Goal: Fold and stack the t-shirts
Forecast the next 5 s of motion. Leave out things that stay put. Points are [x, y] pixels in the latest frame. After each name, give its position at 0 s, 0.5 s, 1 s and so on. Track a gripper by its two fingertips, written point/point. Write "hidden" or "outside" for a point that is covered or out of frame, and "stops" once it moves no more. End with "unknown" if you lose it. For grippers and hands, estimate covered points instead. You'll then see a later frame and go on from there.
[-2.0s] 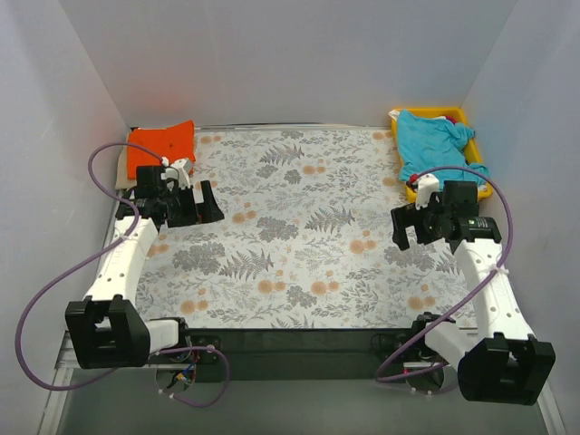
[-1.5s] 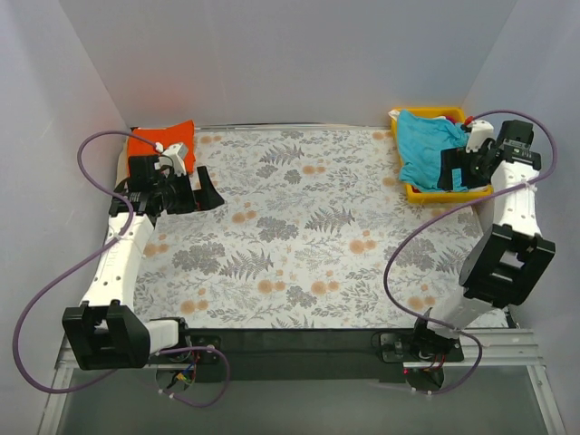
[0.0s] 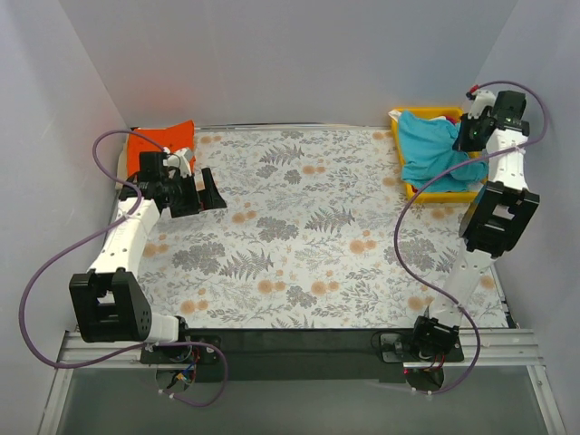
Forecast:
turquoise t-shirt: [435, 153] [476, 127] [408, 122] [354, 181] [301, 240] [289, 251] [285, 249] [290, 248] [302, 247] [303, 247] [308, 248]
robot's left gripper: [199, 211]/[226, 204] [201, 202]/[228, 194] [197, 181]/[220, 171] [200, 179]/[221, 175] [254, 248]/[266, 262] [257, 265]/[265, 280] [260, 236]/[272, 251] [301, 235]/[303, 237] [337, 241]/[344, 252] [257, 230]/[265, 237] [273, 266]/[274, 270]
robot's right gripper: [454, 146]/[455, 146] [490, 69]/[492, 69] [440, 42]/[442, 41] [329, 185]/[339, 176] [347, 238]/[356, 232] [343, 236]/[346, 235] [326, 186]/[327, 186] [320, 177]/[321, 177] [328, 163]/[333, 161] [343, 191]/[355, 187] [343, 221]/[350, 221]

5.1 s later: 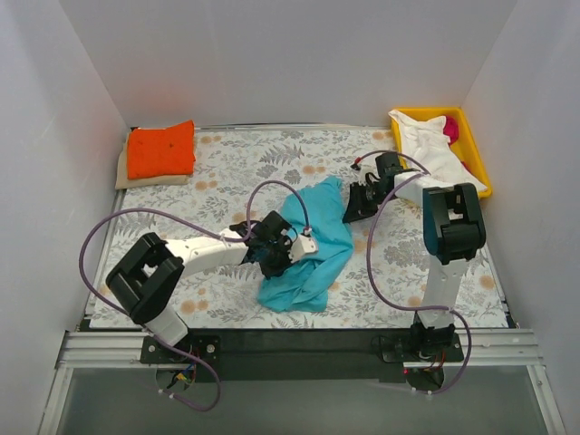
turquoise t-shirt: [310, 248] [315, 263] [314, 260] [312, 260] [312, 260] [311, 260] [316, 269] [316, 271] [313, 264] [303, 242] [299, 261]
robot's left gripper: [281, 274]/[282, 277] [328, 288]/[331, 300] [274, 223]/[284, 229] [264, 212]/[275, 215] [260, 204]/[271, 207] [266, 213]/[269, 214] [229, 252]/[233, 255] [230, 214]/[239, 219] [243, 239]/[245, 240] [235, 217]/[236, 219] [227, 251]/[231, 261]
robot's right gripper: [342, 220]/[346, 220] [294, 210]/[296, 209] [343, 211]/[350, 206] [365, 283]/[371, 277] [364, 300]/[367, 296] [367, 289]/[367, 289] [383, 224]/[383, 224] [380, 229]/[380, 228] [380, 228]/[380, 227] [379, 220]/[379, 219] [382, 260]/[382, 259]

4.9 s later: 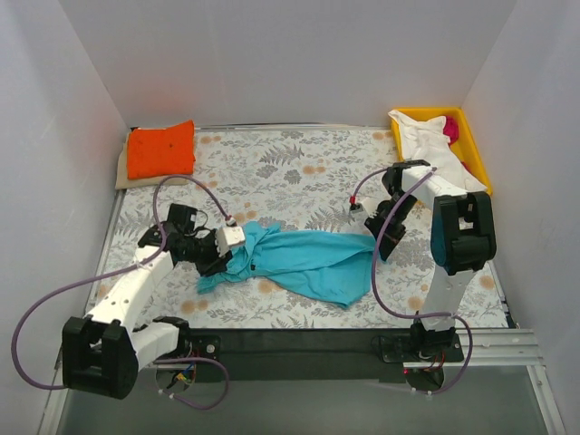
turquoise t-shirt: [299, 261] [296, 259] [294, 257] [292, 249] [290, 243] [286, 241] [281, 238] stops
robot's left gripper: [224, 261]/[227, 270] [240, 237]/[251, 248] [240, 215]/[242, 216] [211, 193]/[222, 197] [246, 223]/[256, 235] [209, 219]/[211, 220] [179, 221]/[181, 222] [210, 194]/[218, 205] [231, 226]/[240, 236] [227, 225]/[234, 231] [215, 217]/[224, 224]

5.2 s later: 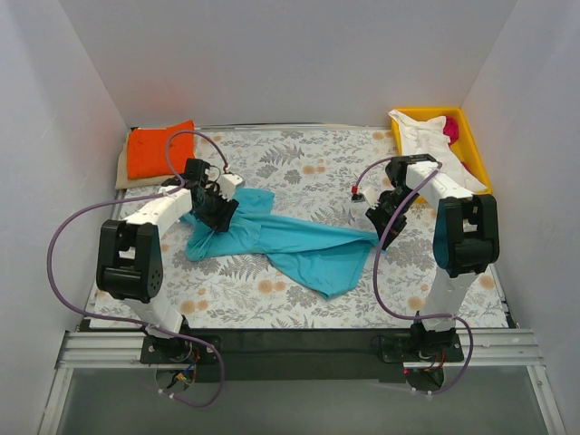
turquoise t-shirt: [279, 238] [279, 238] [279, 238] [279, 237] [292, 210] [293, 162] [289, 173] [291, 224] [287, 228] [287, 222] [287, 221]
robot's left gripper: [218, 222]/[228, 230] [220, 224]/[232, 233] [218, 214]/[228, 222] [219, 220]/[222, 222] [197, 144]/[200, 145] [183, 95]/[187, 96] [105, 90]/[111, 91] [98, 92]/[104, 93] [199, 138]/[202, 139] [221, 133]/[238, 137] [207, 176]/[218, 179]
robot's right gripper: [383, 249]/[383, 248] [382, 249]/[383, 249] [382, 250]/[383, 249] [383, 250]/[383, 249] [392, 193]/[393, 192] [413, 131]/[414, 130] [478, 90]/[480, 89] [471, 89]/[473, 87] [384, 164]/[385, 163] [371, 155]/[390, 136] [380, 206]/[387, 198]

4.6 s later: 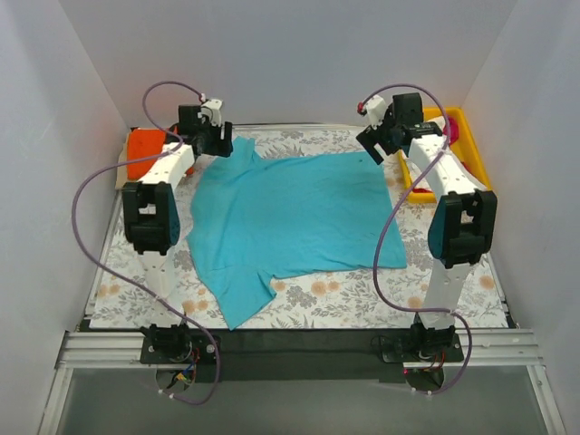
robot's left gripper: [214, 145]/[232, 148] [208, 206]/[218, 209] [187, 231]/[196, 233] [184, 210]/[196, 213] [198, 256]/[208, 261] [191, 277]/[199, 284] [199, 246]/[209, 251] [192, 276]/[201, 283] [194, 247]/[206, 256] [213, 140]/[228, 144] [218, 138]/[233, 140]
robot's right gripper: [373, 154]/[393, 136] [384, 228]/[388, 223] [391, 251]/[394, 248] [391, 248]/[394, 245] [390, 253]/[392, 250] [395, 264]/[398, 261] [394, 254]/[397, 251] [395, 260]/[398, 257] [392, 246]/[398, 239] [375, 143]/[382, 138] [379, 153]/[389, 147]

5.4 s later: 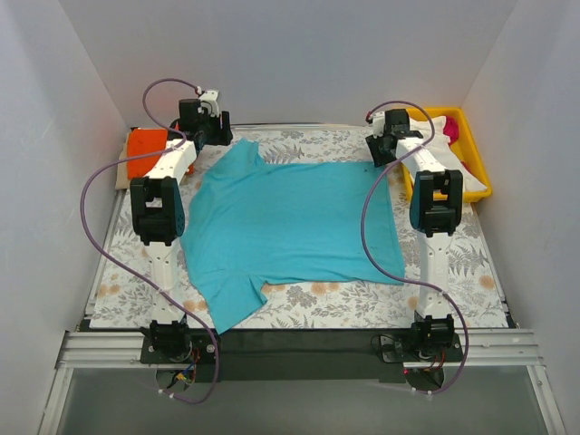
turquoise t-shirt: [286, 227] [286, 227] [286, 227] [286, 227] [286, 227] [286, 226] [286, 227] [286, 230] [286, 235] [286, 241] [286, 242]
robot's left gripper: [217, 135]/[233, 136] [221, 144]/[237, 146] [235, 144]/[250, 146] [237, 141]/[250, 143] [241, 140]/[245, 141] [238, 138]/[240, 138] [231, 120]/[233, 121] [220, 138]/[222, 138] [210, 161]/[212, 162] [217, 210]/[219, 211] [217, 215]/[219, 215]
robot's right gripper: [376, 164]/[386, 160] [378, 163]/[379, 163] [377, 163]/[378, 163] [377, 163]/[378, 163] [377, 163]/[378, 163] [377, 164]/[378, 163] [381, 159]/[382, 158] [384, 163]/[385, 162] [383, 179]/[384, 179] [384, 190]/[385, 190] [384, 192]/[385, 191]

